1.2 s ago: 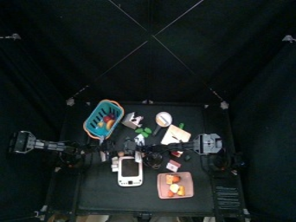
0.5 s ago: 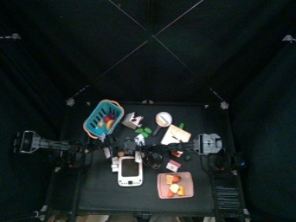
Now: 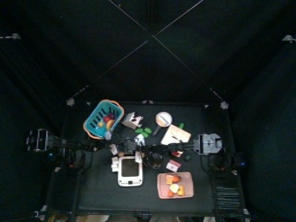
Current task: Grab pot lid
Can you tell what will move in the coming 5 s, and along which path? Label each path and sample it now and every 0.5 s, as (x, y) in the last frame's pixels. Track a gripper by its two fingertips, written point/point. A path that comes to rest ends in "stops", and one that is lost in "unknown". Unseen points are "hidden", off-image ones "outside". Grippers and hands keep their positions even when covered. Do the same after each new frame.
robot's left gripper: (123, 135)/(127, 143) (122, 135)/(125, 143) (121, 135)/(125, 143) (121, 144)/(122, 153) (118, 146)/(120, 155) stops
robot's right gripper: (128, 154)/(128, 150) (127, 154)/(128, 150) (128, 149)/(129, 146) (129, 141)/(130, 138) (130, 141)/(131, 138) (129, 144)/(130, 141) (128, 143)/(129, 140) (128, 140)/(129, 137) (127, 139)/(128, 136) (127, 139)/(128, 136) (129, 144)/(130, 141)

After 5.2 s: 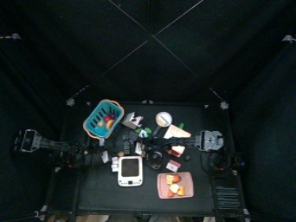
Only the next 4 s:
robot's right gripper: (129, 144)/(130, 141) (130, 145)/(131, 142) (134, 149)/(134, 146) (144, 157)/(145, 153) (151, 162)/(153, 152) (153, 161)/(155, 151) stops

